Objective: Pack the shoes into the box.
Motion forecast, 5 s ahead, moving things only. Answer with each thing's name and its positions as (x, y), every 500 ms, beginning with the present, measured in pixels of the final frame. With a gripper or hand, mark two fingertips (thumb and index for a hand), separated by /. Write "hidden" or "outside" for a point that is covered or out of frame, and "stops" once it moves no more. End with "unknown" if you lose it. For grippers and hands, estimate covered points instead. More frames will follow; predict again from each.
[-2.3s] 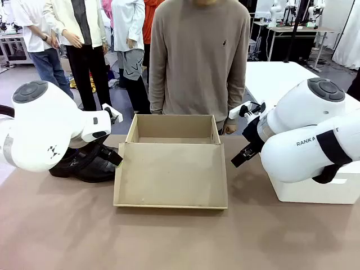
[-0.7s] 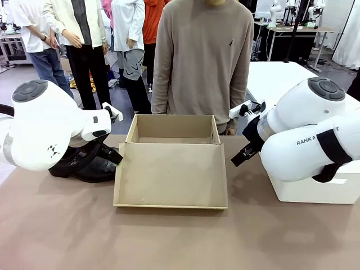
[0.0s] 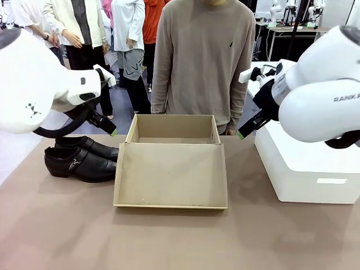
white tissue paper: (310, 147) (310, 147) (310, 147) (310, 147) (310, 147) (310, 147) (310, 147) (309, 115) (271, 93) (209, 94) (197, 100)
hand on the left: outside outside outside outside outside outside outside (188, 101)/(187, 109) (176, 88)/(176, 94) (157, 65)/(158, 70) (150, 73)/(152, 77)
hand on the right: (226, 134)/(229, 137) (226, 135)/(229, 138) (226, 135)/(229, 138) (225, 135)/(228, 138) (226, 133)/(230, 136) (257, 113)/(264, 116) (300, 118)/(312, 118) (288, 82)/(298, 79) (264, 55)/(267, 55) (242, 70)/(238, 76) (227, 74)/(219, 86)
robot's left gripper: (114, 133)/(95, 121) (110, 126)/(92, 112) (103, 109)/(91, 93) (97, 100)/(90, 84) (96, 102)/(87, 87) (96, 101)/(87, 86) (95, 102)/(87, 86) (77, 102)/(79, 83) (64, 101)/(73, 83) (62, 112)/(74, 97) (63, 110)/(75, 95)
robot's right gripper: (262, 123)/(241, 137) (264, 115)/(244, 129) (268, 95)/(253, 111) (279, 87)/(269, 103) (281, 88)/(272, 103) stops

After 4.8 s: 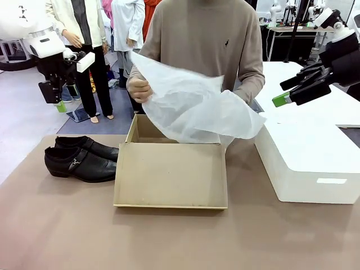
white tissue paper: (194, 105) (189, 76) (184, 93) (183, 124) (180, 142) (177, 159) (174, 161) stops
hand on the left: (147, 82)/(150, 87) (163, 44)/(166, 51) (162, 64)/(163, 71) (154, 92)/(152, 98) (152, 96)/(151, 102) (150, 100)/(149, 107) (173, 143)/(164, 158) (178, 157)/(169, 178) (167, 146)/(166, 169) (160, 132)/(161, 150) (156, 117)/(154, 125)
hand on the right: (229, 93)/(226, 100) (219, 57)/(211, 68) (212, 94)/(212, 99) (206, 122)/(210, 125) (199, 116)/(199, 119) (193, 110)/(188, 113) (188, 115)/(187, 121) (182, 123)/(185, 130) (176, 130)/(178, 136) (178, 127)/(179, 133) (186, 118)/(185, 124)
robot's left gripper: (63, 111)/(75, 96) (63, 112)/(75, 98) (63, 119)/(73, 107) (69, 124)/(78, 112) (67, 130)/(76, 118) (68, 131)/(76, 120) (68, 131)/(76, 120) (69, 134)/(77, 123) (71, 140)/(78, 129) (73, 142)/(81, 131) (74, 141)/(81, 130)

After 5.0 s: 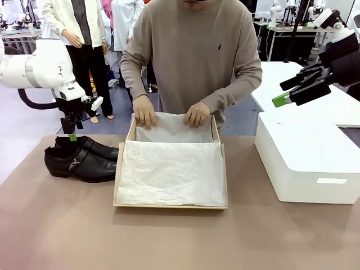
black leather shoe: (88, 150) (88, 150) (88, 150) (88, 150) (88, 150) (88, 150) (85, 145) (77, 127) (81, 110) (97, 99) (111, 99)
hand on the left: (156, 117)/(154, 125) (156, 119)/(154, 126) (154, 117)/(150, 122) (152, 114)/(145, 116) outside outside outside outside outside outside outside
hand on the right: (186, 118)/(185, 124) (191, 120)/(190, 126) (206, 125)/(209, 130) (224, 132)/(231, 136) outside outside outside outside outside outside outside
robot's left gripper: (74, 141)/(81, 130) (75, 143)/(82, 132) (74, 147)/(82, 136) (75, 149)/(83, 139) (78, 148)/(81, 144) (79, 146)/(80, 146) (78, 143)/(78, 143) (67, 122)/(67, 122) (66, 101)/(66, 100) (86, 93)/(86, 93) (99, 94)/(100, 93)

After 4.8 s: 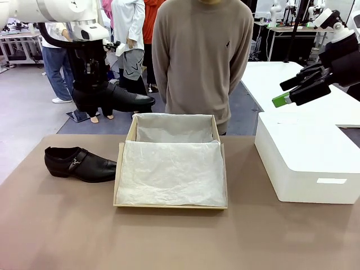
black leather shoe: (111, 98) (111, 100) (118, 102) (142, 106) (161, 111) (168, 117) (168, 123) (168, 131) (168, 136) (168, 140) (168, 141)
robot's left gripper: (98, 93)/(98, 93) (99, 95)/(99, 94) (106, 97)/(106, 97) (132, 100)/(132, 100) (148, 106)/(148, 105) (156, 111)/(156, 111) (157, 117)/(157, 117) (157, 124)/(158, 124) (158, 129)/(158, 129) (159, 131)/(160, 130) (157, 131)/(159, 125)

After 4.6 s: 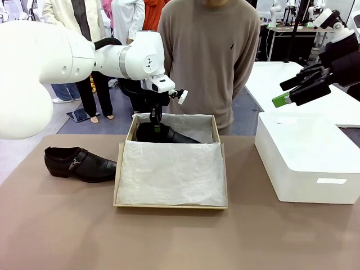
black leather shoe: (168, 140) (168, 141) (167, 142) (167, 143) (167, 143) (167, 143) (167, 143) (167, 142) (168, 140) (170, 133) (171, 134)
hand on the left: outside outside outside outside outside outside outside (155, 112)/(151, 116) (156, 132)/(152, 136) (159, 131)/(153, 139) (159, 137)/(151, 142)
hand on the right: outside outside outside outside outside outside (223, 122)/(224, 128) (199, 100)/(201, 107) (184, 134)/(189, 140) (182, 138)/(187, 141) (179, 138)/(185, 140)
robot's left gripper: (159, 131)/(160, 130) (156, 129)/(159, 122) (146, 116)/(149, 107) (151, 119)/(155, 110) (151, 118)/(155, 109) (136, 101)/(139, 90) (105, 102)/(111, 90) (90, 105)/(98, 93) (91, 105)/(99, 93) (91, 105)/(99, 93) (79, 116)/(88, 104)

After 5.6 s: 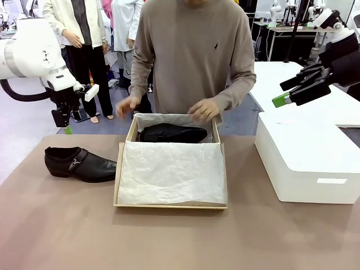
hand on the left: (133, 107)/(124, 118) (137, 112)/(137, 122) (142, 118)/(150, 127) (162, 132)/(154, 140) (165, 137)/(153, 145) (164, 137)/(153, 146) (151, 110)/(148, 118) (141, 97)/(140, 103) (150, 114)/(137, 114) outside outside
hand on the right: (189, 112)/(194, 118) (196, 110)/(200, 115) (204, 108)/(206, 113) (183, 120)/(185, 132) (178, 128)/(183, 142) (179, 130)/(186, 144) (203, 122)/(207, 131) (227, 120)/(231, 125) (232, 133)/(236, 137) outside outside
robot's left gripper: (69, 133)/(79, 120) (66, 139)/(76, 126) (67, 139)/(76, 126) (64, 147)/(74, 135) (63, 153)/(73, 141) (64, 156)/(73, 144) (65, 161)/(74, 149) (65, 165)/(74, 153) (67, 164)/(72, 157) (68, 160)/(69, 159) (64, 156)/(64, 155)

